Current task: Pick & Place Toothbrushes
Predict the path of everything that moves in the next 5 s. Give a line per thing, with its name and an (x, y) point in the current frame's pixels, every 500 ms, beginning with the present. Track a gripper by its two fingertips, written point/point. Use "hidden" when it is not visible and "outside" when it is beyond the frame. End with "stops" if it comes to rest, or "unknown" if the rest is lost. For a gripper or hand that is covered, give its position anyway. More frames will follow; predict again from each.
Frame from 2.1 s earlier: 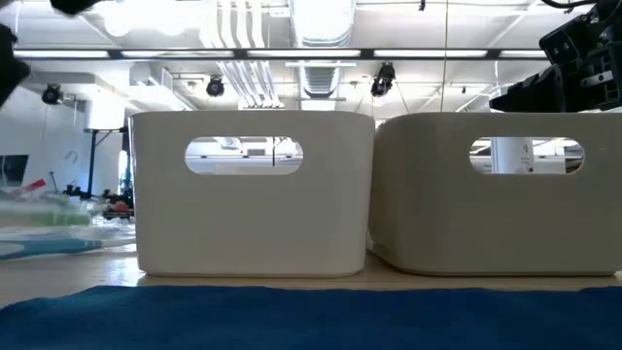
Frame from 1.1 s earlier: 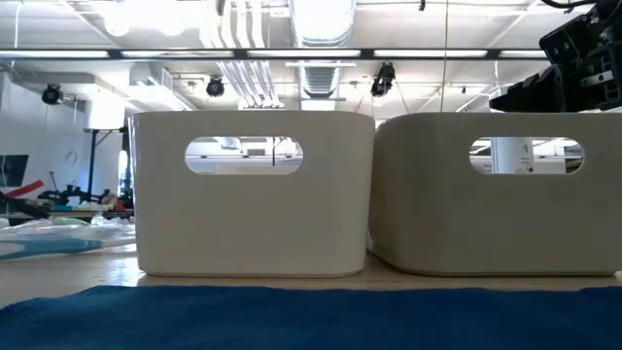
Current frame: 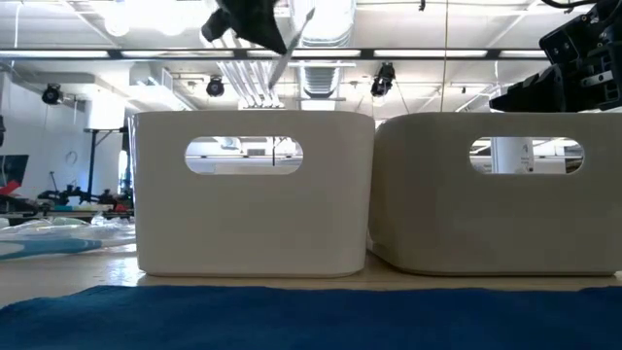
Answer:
robot's left gripper: (282, 52)/(282, 52) (289, 104)/(289, 104) (284, 124)/(284, 124) (277, 161)/(277, 161) (276, 179)/(276, 179) (274, 194)/(274, 194) (273, 195)/(274, 195) (274, 195)/(283, 193) (280, 184)/(295, 179) (273, 143)/(282, 137) (221, 122)/(219, 124)

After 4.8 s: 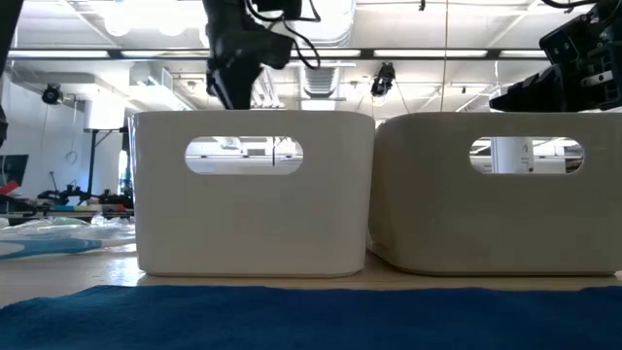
robot's left gripper: (239, 127)/(241, 126) (214, 128)/(210, 130) (187, 157)/(183, 159) (182, 173)/(179, 175) (176, 195)/(171, 197) (170, 209)/(165, 211) (174, 217)/(169, 220) (169, 219)/(168, 220) (170, 188)/(169, 189) (197, 139)/(198, 139) (230, 86)/(232, 85)

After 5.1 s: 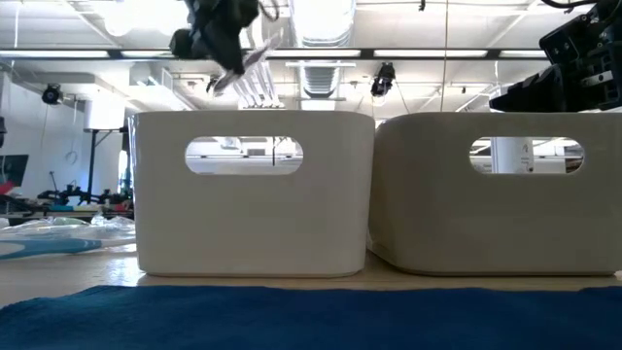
wrapped purple toothbrush: (247, 63) (272, 41) (294, 53) (296, 57) hidden hidden hidden hidden hidden hidden hidden
robot's left gripper: (237, 75)/(238, 73) (261, 57)/(264, 54) (276, 77)/(279, 74) (285, 87)/(290, 85) (276, 157)/(281, 155) (240, 184)/(245, 183) (226, 216)/(230, 215) (225, 215)/(235, 214) (218, 210)/(242, 203) (231, 138)/(251, 124) (247, 71)/(254, 62)

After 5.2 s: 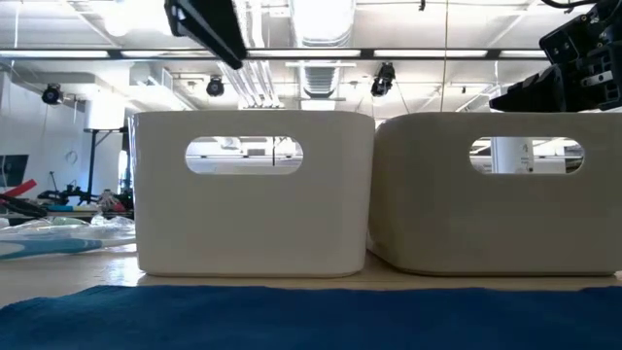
robot's left gripper: (236, 67)/(240, 57) (187, 59)/(188, 51) (169, 55)/(172, 50) (169, 77)/(177, 75) (197, 126)/(204, 126) (229, 154)/(234, 155) (246, 189)/(249, 188) (255, 192)/(260, 191) (258, 206)/(264, 205) (256, 221)/(261, 221) (256, 222)/(261, 222)

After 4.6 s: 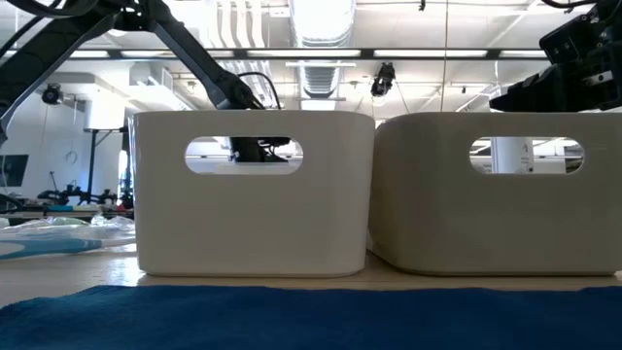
wrapped blue toothbrush: hidden hidden hidden hidden (279, 116) (277, 68) (271, 38) (285, 27) (294, 26) stops
robot's left gripper: (256, 221)/(262, 221) (256, 222)/(261, 222) (264, 214)/(265, 214) (272, 168)/(272, 168) (288, 112)/(288, 111) (272, 60)/(273, 59) outside outside outside outside outside
robot's right gripper: (490, 105)/(490, 105) (490, 105)/(490, 105) (490, 105)/(490, 105) (490, 105)/(490, 105) (488, 105)/(488, 105) (483, 61)/(483, 61) (456, 54)/(456, 54) (404, 41)/(404, 41) (347, 36)/(343, 46) (322, 20)/(317, 34) (281, 31)/(282, 41)

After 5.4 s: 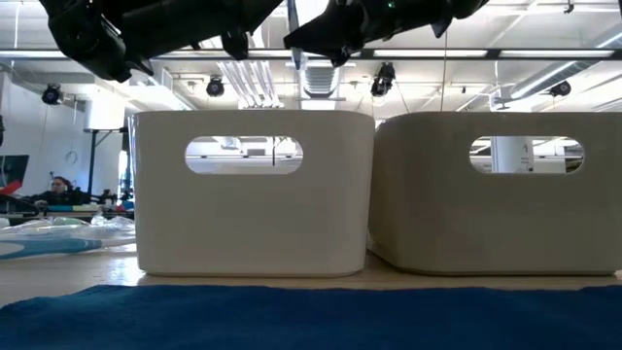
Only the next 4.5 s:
wrapped blue toothbrush: (294, 22) (321, 23) (347, 23) (380, 27) (427, 58) (464, 104) (491, 141) hidden hidden hidden
robot's left gripper: outside outside (293, 33)/(298, 23) (280, 66)/(291, 63) (260, 63)/(270, 64) (255, 56)/(264, 60) stops
robot's right gripper: (286, 44)/(286, 45) (287, 47)/(287, 48) (345, 49)/(345, 50) (383, 46)/(383, 48) (437, 77)/(439, 79) (466, 138)/(468, 140) (507, 156)/(509, 157) (536, 171)/(538, 173) (540, 209)/(542, 210) (526, 217)/(529, 218)

